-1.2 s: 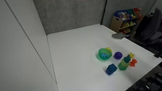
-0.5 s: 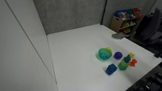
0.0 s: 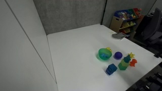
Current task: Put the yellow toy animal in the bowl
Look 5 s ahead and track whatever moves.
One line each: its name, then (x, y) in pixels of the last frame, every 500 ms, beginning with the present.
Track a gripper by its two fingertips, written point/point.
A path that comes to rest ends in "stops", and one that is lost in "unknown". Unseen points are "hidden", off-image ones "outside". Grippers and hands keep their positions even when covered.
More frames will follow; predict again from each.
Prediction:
yellow toy animal: (109, 50) (109, 50) (109, 50) (109, 50) (109, 50) (109, 50) (109, 50) (109, 50) (109, 50) (109, 49) (109, 46)
gripper: outside (150, 29)/(146, 33) (139, 35)/(134, 38) (131, 37)/(126, 39) (124, 39)/(118, 41) (120, 40)/(114, 42) (117, 44)/(112, 45) (115, 47)/(110, 49) (114, 49)/(108, 51) (111, 50)/(108, 51) (111, 46)/(109, 47)

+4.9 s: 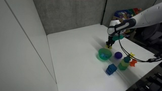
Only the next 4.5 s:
yellow toy animal: (109, 47) (108, 41) (108, 43) (109, 47) (110, 51) (108, 55) stops
gripper: (111, 47)/(109, 48) (110, 40)/(108, 41) (110, 43)/(108, 44) (114, 48)/(112, 50) (114, 51)/(112, 53) (113, 48)/(110, 52) (117, 38)/(112, 41) (126, 30)/(120, 33) (135, 27)/(129, 31) (145, 20)/(139, 23)

